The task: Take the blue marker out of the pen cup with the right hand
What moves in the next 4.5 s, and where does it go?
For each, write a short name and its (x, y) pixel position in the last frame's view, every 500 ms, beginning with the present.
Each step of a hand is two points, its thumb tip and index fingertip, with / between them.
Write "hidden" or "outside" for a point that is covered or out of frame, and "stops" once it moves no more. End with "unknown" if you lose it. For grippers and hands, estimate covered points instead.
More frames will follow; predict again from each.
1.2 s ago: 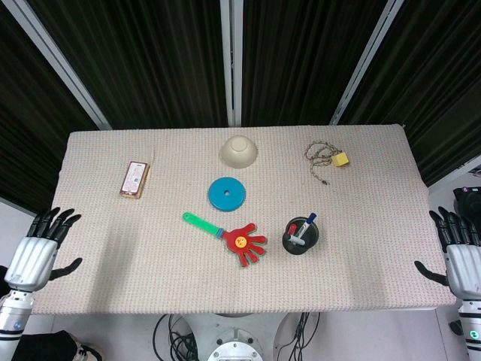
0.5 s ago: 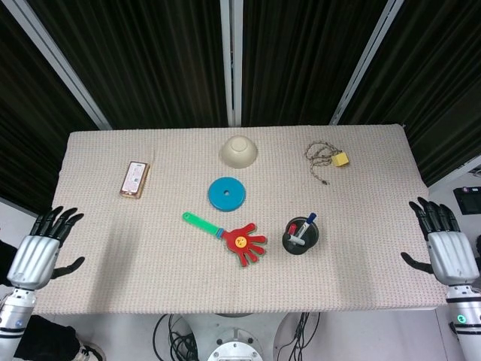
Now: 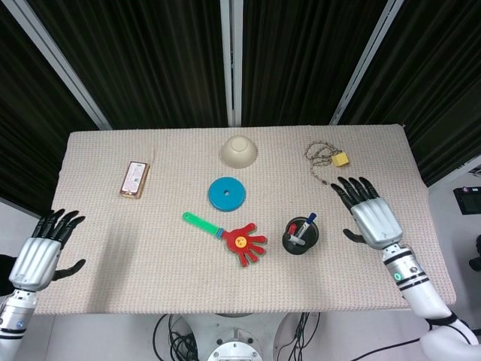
blue-capped marker: (304, 228) (304, 228) (304, 228) (304, 228) (304, 228) (303, 226) (323, 210) (348, 206) (350, 217) (338, 237)
red-capped marker: (292, 232) (292, 232) (292, 232) (292, 232) (292, 232) (292, 228) (303, 227) (309, 229) stops
right robot hand: (343, 230)/(331, 184) (321, 228)/(308, 192) (312, 226)/(301, 201) (312, 222)/(306, 208) (313, 221)/(310, 212) (314, 218)/(312, 212) (339, 208)/(338, 200) (364, 207)/(363, 199) (363, 219)/(361, 212) (358, 243)/(351, 210)

